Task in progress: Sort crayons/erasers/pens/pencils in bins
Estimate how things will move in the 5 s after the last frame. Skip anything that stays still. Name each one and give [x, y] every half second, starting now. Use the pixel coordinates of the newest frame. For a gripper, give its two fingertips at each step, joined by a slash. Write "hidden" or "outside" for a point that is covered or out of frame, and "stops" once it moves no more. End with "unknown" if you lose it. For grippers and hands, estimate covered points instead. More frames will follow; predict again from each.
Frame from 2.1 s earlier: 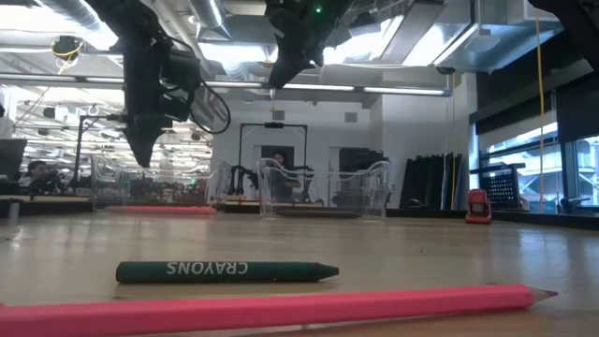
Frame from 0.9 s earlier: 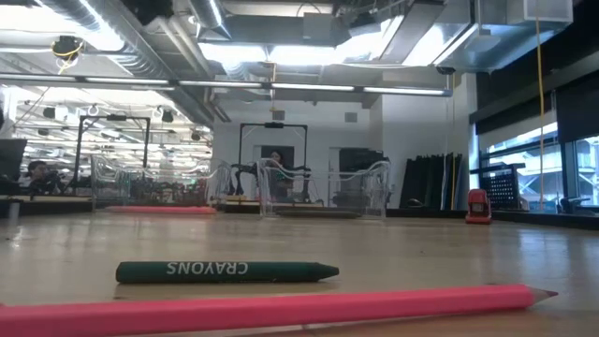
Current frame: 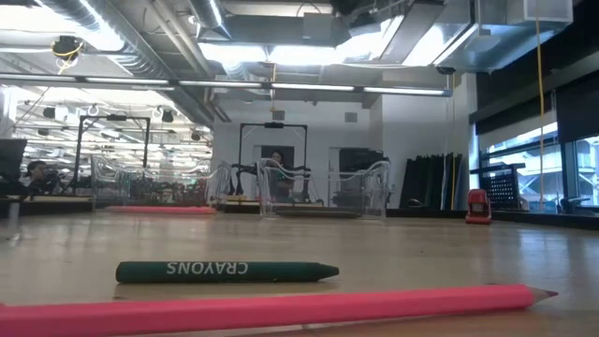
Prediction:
dark green crayon: [226, 272] [226, 272] [226, 272] [226, 272] [226, 272] [226, 272] [226, 272] [220, 272] [213, 271] [229, 268] [260, 262]
robot's right gripper: outside outside/[288, 28] [341, 46]/[310, 75] [289, 144]/[263, 159] [284, 224]/[254, 224] [277, 262]/[239, 250] [269, 297]/[241, 278] [266, 298]/[241, 278] [260, 291]/[258, 289] [265, 277]/[261, 275] [295, 263]/[290, 261]

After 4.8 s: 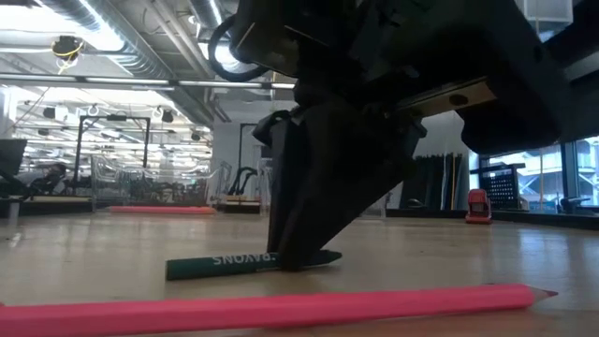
dark green crayon: [253, 264] [271, 259] [271, 259] [268, 258] [267, 257] [260, 251] [249, 242] [237, 236] [225, 229] [215, 223] [214, 223]
robot's left gripper: outside outside outside outside outside outside outside [115, 63]/[100, 52] [134, 111]/[126, 107] [137, 115]/[131, 111] [158, 122]/[157, 118]
robot's right gripper: [280, 261]/[276, 258] [301, 264]/[292, 260] [313, 278]/[299, 270] [314, 280]/[312, 280] [309, 275]/[307, 274] [316, 227]/[313, 227] [308, 125]/[307, 126] [266, 144]/[265, 146] [234, 165]/[232, 165] [229, 194]/[228, 191] [230, 194]/[226, 192]

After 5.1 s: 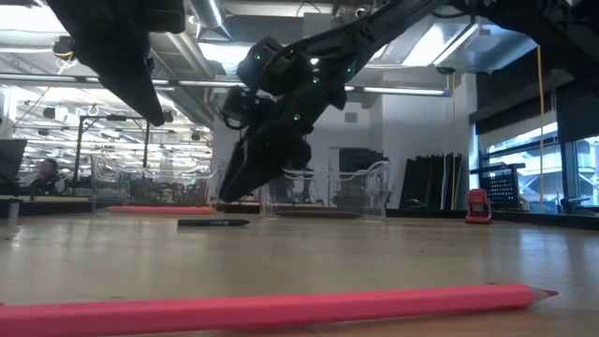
dark green crayon: [213, 223] [213, 223] [217, 224] [243, 224] [257, 225] [267, 225] [275, 225] [275, 225] [275, 225] [275, 225] [276, 213]
robot's right gripper: [226, 198]/[223, 196] [226, 224]/[223, 221] [231, 228]/[230, 227] [260, 240]/[259, 240] [289, 229]/[287, 230] [293, 230]/[292, 230] [292, 230]/[290, 230] [298, 232]/[295, 232] [294, 231]/[292, 231] [292, 231]/[291, 231] [285, 213]/[284, 213]

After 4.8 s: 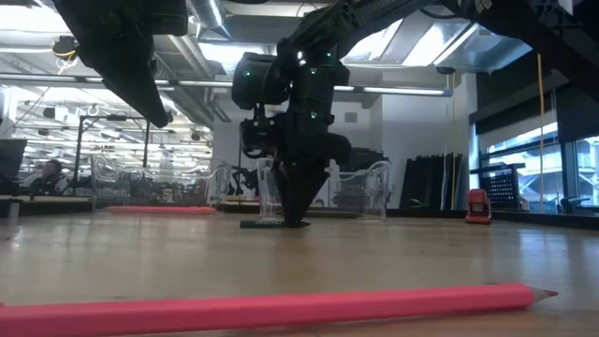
dark green crayon: [275, 225] [276, 196] [278, 161] [294, 123] [310, 99] hidden hidden hidden hidden hidden hidden
robot's left gripper: [164, 125]/[163, 122] [162, 124]/[161, 121] [132, 92]/[127, 84] [93, 44]/[80, 28] [90, 37]/[76, 21] [94, 31]/[76, 17] [117, 12]/[99, 1] [158, 1]/outside outside outside outside
robot's right gripper: [291, 226]/[290, 225] [291, 198]/[290, 198] [291, 160]/[290, 161] [305, 124]/[304, 126] [334, 77]/[333, 81] [364, 8]/[365, 15] outside outside outside outside outside

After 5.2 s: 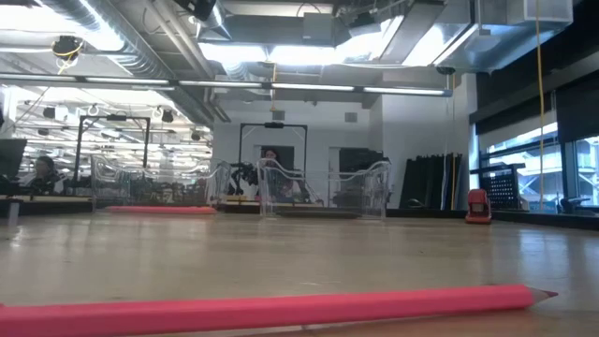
pink colored pencil: [270, 310] [270, 310] [270, 310] [270, 310] [270, 310] [270, 310] [270, 310] [270, 310] [246, 300] [233, 295] [235, 296]

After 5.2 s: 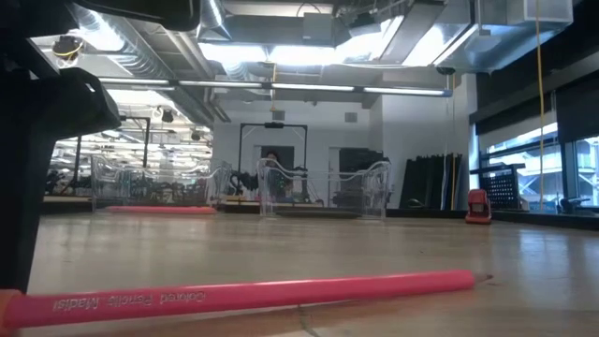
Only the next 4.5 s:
pink colored pencil: [235, 296] [242, 293] [247, 222] [270, 54] [212, 31] [179, 76] [174, 132] [174, 170] [167, 198] [165, 206]
robot's left gripper: [5, 316]/outside [3, 319]/outside outside [144, 30]/[144, 25] [164, 14]/[164, 14] [146, 57]/[147, 57] [148, 122]/[149, 122] [133, 167]/[133, 167] [143, 170]/[146, 173] [140, 169]/[143, 171]

